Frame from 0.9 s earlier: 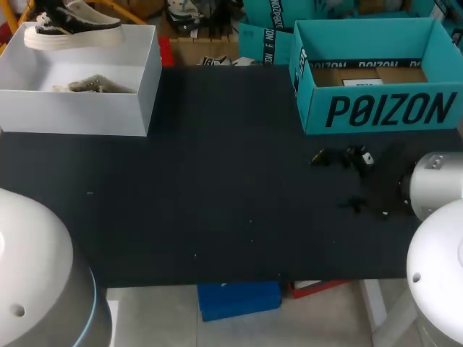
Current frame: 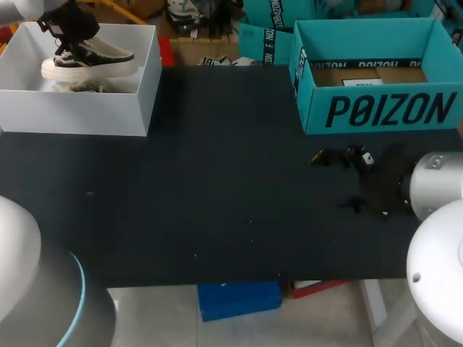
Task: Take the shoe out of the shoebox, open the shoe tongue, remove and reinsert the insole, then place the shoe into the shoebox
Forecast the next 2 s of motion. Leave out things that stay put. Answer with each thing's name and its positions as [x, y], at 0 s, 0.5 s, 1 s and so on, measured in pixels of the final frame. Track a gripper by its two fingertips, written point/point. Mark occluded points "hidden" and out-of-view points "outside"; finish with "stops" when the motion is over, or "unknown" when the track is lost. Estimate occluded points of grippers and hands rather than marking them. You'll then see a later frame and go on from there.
black and cream sneaker: [90, 61] [92, 69] [94, 74] stops
robot's left gripper: [89, 62]/[89, 62] [94, 69]/[94, 69] [99, 75]/[97, 78] [97, 42]/[89, 58] [81, 15]/[73, 31]

